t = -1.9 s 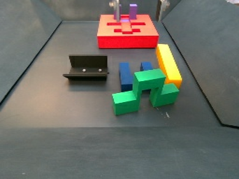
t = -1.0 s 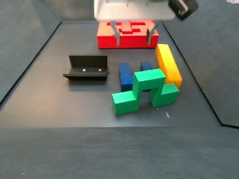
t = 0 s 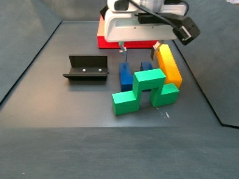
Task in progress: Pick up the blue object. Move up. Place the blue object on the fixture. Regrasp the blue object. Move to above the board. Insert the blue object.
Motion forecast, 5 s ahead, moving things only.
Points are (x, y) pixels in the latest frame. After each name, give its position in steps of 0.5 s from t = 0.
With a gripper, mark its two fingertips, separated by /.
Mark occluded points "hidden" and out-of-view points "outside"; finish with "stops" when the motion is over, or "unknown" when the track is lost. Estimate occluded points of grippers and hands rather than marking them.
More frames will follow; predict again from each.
blue U-shaped block: (137, 77) (137, 77) (137, 77) (138, 77) (138, 77) (140, 78) (138, 71) (134, 55) (129, 39) (121, 37) (112, 38)
gripper: (125, 59)/(151, 58) (132, 64)/(158, 63) (139, 67)/(151, 67) (140, 67)/(151, 67) (139, 65)/(150, 65) (140, 68)/(151, 67) (143, 57)/(155, 56) (140, 47)/(152, 46) (132, 28)/(145, 27) (120, 16)/(134, 17) (118, 19)/(132, 20)

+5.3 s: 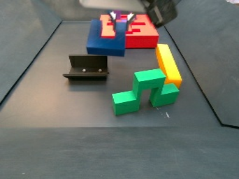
blue U-shaped block: (106, 39) (99, 48) (95, 55) (94, 59) stops
gripper: (113, 28)/(125, 29) (104, 37)/(116, 38) (100, 43)/(112, 44) (95, 45)/(117, 46) (92, 42)/(120, 42) (90, 23)/(120, 23) (89, 22)/(119, 22) (90, 22)/(121, 20) (93, 20)/(123, 14) (99, 16)/(128, 8) (100, 19)/(129, 11)

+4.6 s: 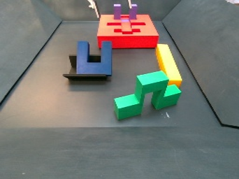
blue U-shaped block: (94, 60) (94, 60) (94, 60) (94, 60) (94, 60) (94, 59) (94, 59) (94, 58) (93, 55) (92, 52) (89, 30)
gripper: (99, 17)/(128, 8) (100, 20)/(129, 12) (101, 32)/(129, 27) (95, 31)/(123, 29) (90, 32)/(118, 33) (92, 42)/(119, 44) (101, 47)/(113, 48) (101, 46)/(113, 47) (99, 46)/(111, 47) (101, 46)/(113, 47) (97, 16)/(111, 18)

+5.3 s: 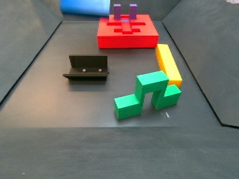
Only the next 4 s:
blue U-shaped block: (85, 1) hidden hidden hidden hidden (124, 4) (126, 10) (127, 18) (127, 24)
gripper: outside outside outside outside outside outside outside (130, 5)/(140, 4) (131, 12)/(140, 11)

